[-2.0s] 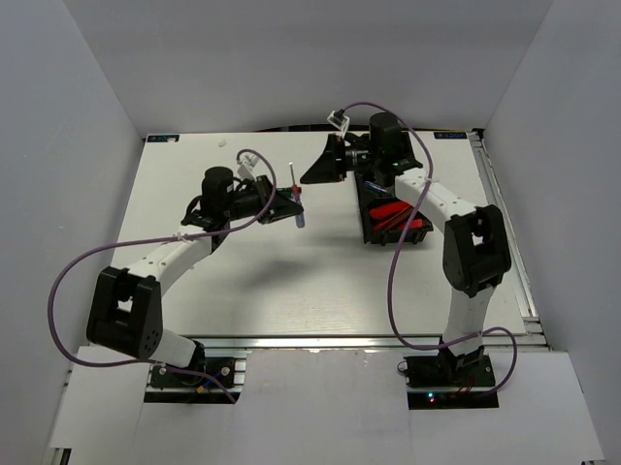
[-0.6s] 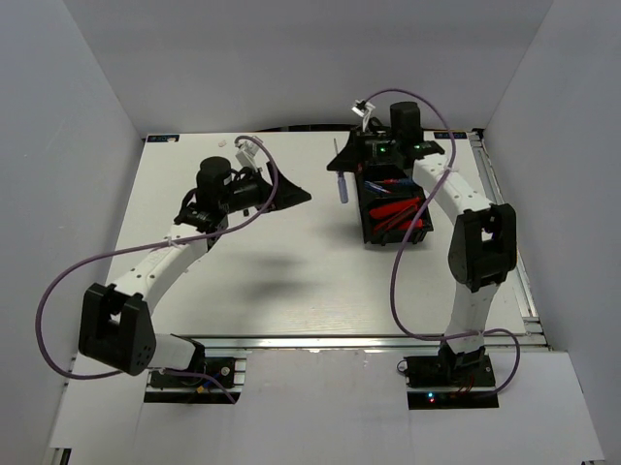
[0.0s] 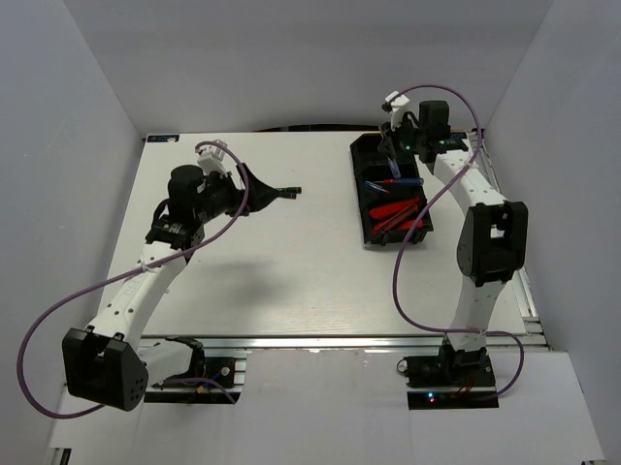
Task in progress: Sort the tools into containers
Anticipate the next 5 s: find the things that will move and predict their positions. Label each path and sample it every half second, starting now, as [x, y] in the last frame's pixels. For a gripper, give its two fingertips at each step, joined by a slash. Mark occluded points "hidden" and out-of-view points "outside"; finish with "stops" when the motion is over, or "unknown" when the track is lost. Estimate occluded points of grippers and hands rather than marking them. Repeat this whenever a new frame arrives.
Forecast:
blue and red screwdriver: [391, 160] [385, 176] [376, 186] stops
black and green precision screwdriver: [244, 199] [244, 199] [244, 199] [244, 199] [244, 199] [242, 199] [239, 206] [260, 195] [286, 191] [295, 190] [298, 191]
robot's left gripper: [256, 196]/[278, 192] [253, 204]/[275, 198] [246, 207]/[269, 199] [238, 225]/[261, 214] [237, 209]/[250, 203] [235, 206]/[245, 203] [236, 211]/[239, 210] [262, 198]/[266, 197] [289, 198]/[291, 197] [297, 199]/[299, 198] [295, 200]/[304, 193]
robot's right gripper: [380, 148]/[382, 147] [376, 166]/[381, 161] [368, 177]/[383, 161] [342, 187]/[349, 165] [317, 194]/[322, 174] [323, 197]/[329, 176] [323, 196]/[330, 177] [308, 195]/[317, 184] [296, 179]/[303, 181] [290, 180]/[293, 181] [290, 181]/[290, 181]

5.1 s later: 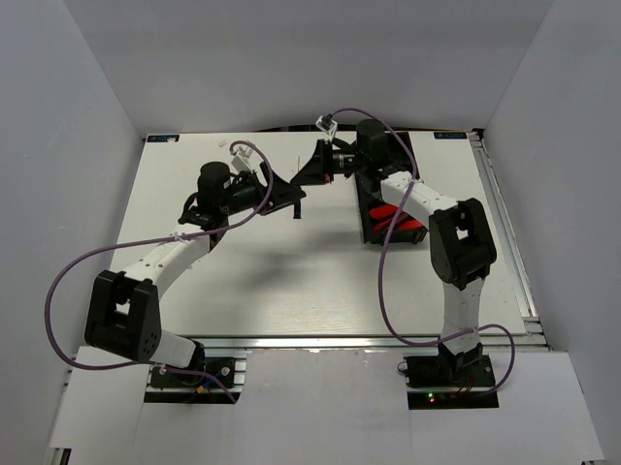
black and green precision screwdriver: [298, 192] [310, 168] hidden [384, 160] hidden [384, 160] stops
robot's left gripper: [294, 200]/[305, 193] [276, 197]/[293, 191] [255, 202]/[277, 195] [253, 209]/[275, 202] [256, 213]/[274, 204] [251, 224]/[268, 213] [248, 227]/[265, 216] [246, 231]/[263, 219] stops
robot's right gripper: [290, 182]/[290, 182] [320, 139]/[322, 138] [375, 128]/[377, 126] [369, 139]/[384, 124] [319, 178]/[322, 162] [308, 189]/[314, 176] [301, 192]/[307, 178] [299, 196]/[306, 181] [286, 201]/[290, 187] [286, 198]/[289, 191] [290, 198]/[291, 194]

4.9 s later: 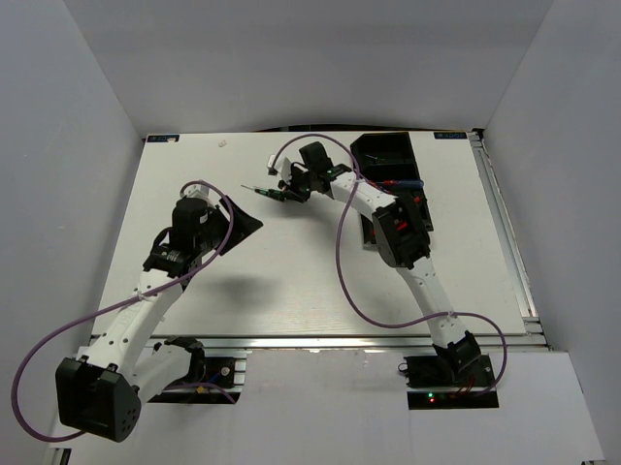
black and green precision screwdriver: [279, 193] [289, 200] [299, 214] [298, 213] [332, 182] [388, 140] [378, 156] [376, 159] [376, 159] hidden hidden
black and green precision screwdriver: [266, 194] [264, 198] [255, 208] [246, 213] hidden hidden [233, 219] [236, 219] [234, 219] [242, 222] [272, 200]
robot's left gripper: [244, 235]/[261, 222] [244, 236]/[261, 223] [245, 235]/[262, 222] [244, 238]/[261, 225] [239, 246]/[258, 231] [238, 248]/[256, 233] [228, 236]/[249, 223] [225, 226]/[245, 219] [231, 226]/[240, 223] [241, 229]/[244, 228] [274, 205]/[276, 204]
robot's right gripper: [288, 198]/[290, 193] [301, 205]/[302, 202] [308, 222]/[312, 211] [308, 217]/[309, 214] [318, 185]/[319, 182] [389, 144]/[391, 140] [384, 157]/[394, 134] [367, 168]/[376, 144] [360, 185]/[367, 165] [328, 202]/[335, 184] [305, 188]/[308, 187]

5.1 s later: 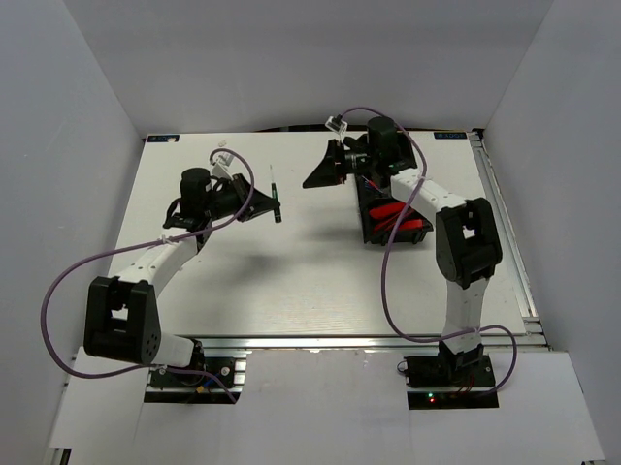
black and green precision screwdriver: [276, 198] [287, 193] [291, 193] [306, 168] hidden hidden hidden hidden [379, 148] stops
robot's left gripper: [278, 204]/[279, 203] [289, 198]/[290, 197] [293, 201]/[295, 199] [280, 196]/[295, 191] [253, 189]/[274, 186] [247, 201]/[269, 196] [246, 203]/[268, 198] [244, 202]/[267, 197] [244, 205]/[266, 199] [251, 208]/[271, 201] [254, 208]/[272, 201]
robot's right gripper: [302, 185]/[304, 185] [281, 184]/[280, 183] [279, 183]/[279, 183] [289, 169]/[289, 169] [354, 123]/[355, 121] [395, 128]/[396, 127] [392, 130]/[394, 128] [384, 140]/[395, 130] [369, 141]/[389, 123] [368, 172]/[387, 160] [383, 173]/[408, 160]

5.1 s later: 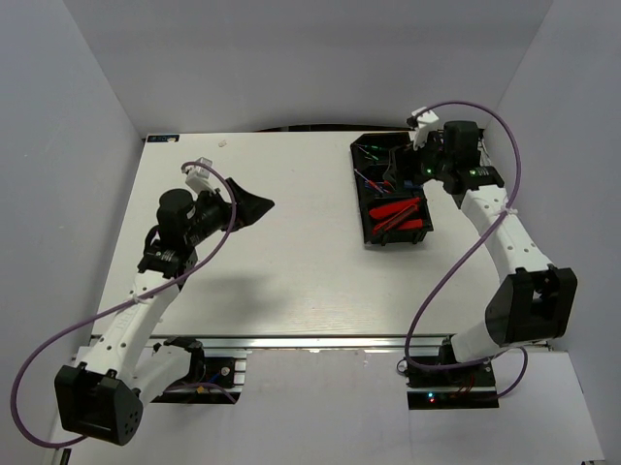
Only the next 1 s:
robot's right gripper: [385, 175]/[410, 163] [394, 177]/[422, 167] [400, 182]/[429, 172]

